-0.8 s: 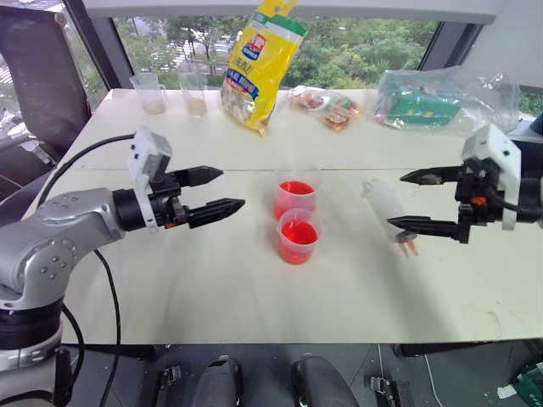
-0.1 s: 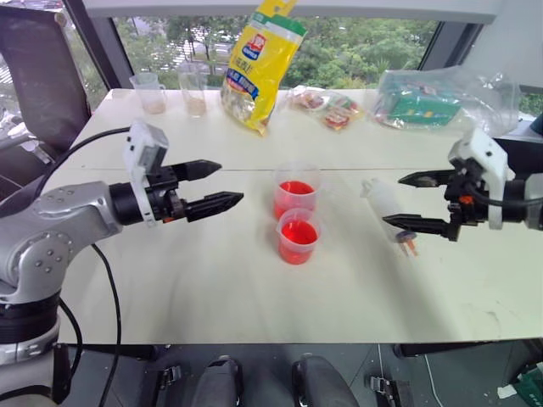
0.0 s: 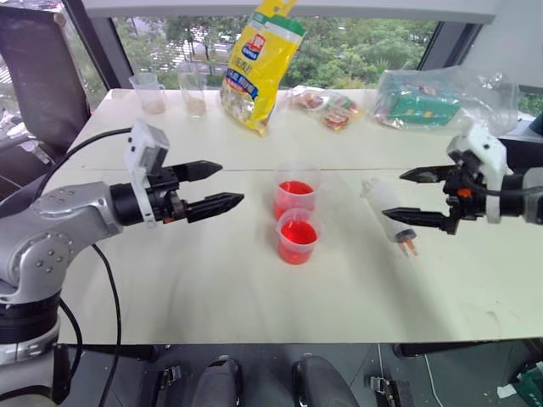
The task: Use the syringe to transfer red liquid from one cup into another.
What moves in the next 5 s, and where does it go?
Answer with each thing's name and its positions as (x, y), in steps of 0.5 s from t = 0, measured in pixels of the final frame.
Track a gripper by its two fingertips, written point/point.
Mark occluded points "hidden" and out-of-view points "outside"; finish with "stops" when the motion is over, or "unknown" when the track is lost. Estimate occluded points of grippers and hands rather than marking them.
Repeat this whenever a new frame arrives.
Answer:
clear plastic syringe: (387, 212) (387, 212) (385, 203) (383, 193) (343, 160) (306, 157) (295, 159) (293, 161) (294, 159) (296, 153) (293, 153)
left gripper: (245, 196)/(223, 167) (250, 202)/(229, 172) (244, 192)/(222, 163) (238, 183)/(215, 154) (251, 159)/(229, 131) (271, 142)/(250, 116) (302, 142)/(280, 118) (306, 137)/(293, 125) (302, 125)/(295, 121) (305, 116)/(297, 111) (299, 118)/(289, 108)
right gripper: (381, 212)/(399, 177) (371, 208)/(395, 190) (366, 199)/(388, 185) (361, 191)/(380, 180) (325, 158)/(346, 149) (290, 153)/(312, 144) (280, 157)/(302, 148) (277, 159)/(300, 149) (277, 157)/(300, 147) (279, 154)/(302, 144) (277, 158)/(299, 148)

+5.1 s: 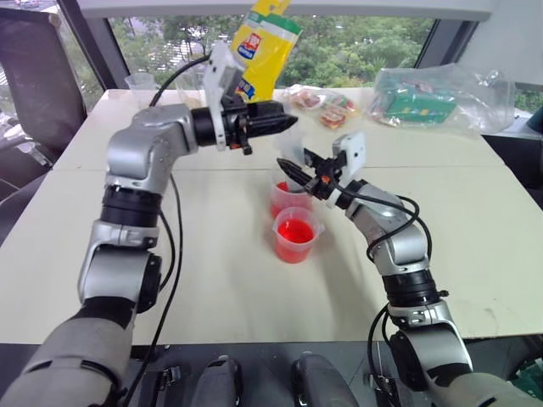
clear plastic syringe: (293, 153) (297, 125) (296, 156) (295, 170) (294, 172) (293, 175) (293, 178) (297, 164) (329, 135) (364, 176) (378, 212)
left gripper: (298, 119)/(288, 107) (271, 149)/(252, 120) (269, 133)/(251, 105) (282, 127)/(266, 100) (298, 121)/(292, 116) (297, 125)/(290, 120) (296, 129)/(289, 123) (295, 139)/(281, 115) (271, 152)/(255, 124) (262, 170)/(244, 142) (265, 178)/(246, 150)
right gripper: (277, 159)/(299, 148) (279, 129)/(303, 117) (277, 162)/(300, 148) (276, 178)/(299, 163) (275, 181)/(299, 166) (273, 181)/(297, 165) (272, 178)/(296, 162) (276, 163)/(301, 148) (309, 129)/(333, 119) (345, 168)/(366, 159) (357, 205)/(378, 194)

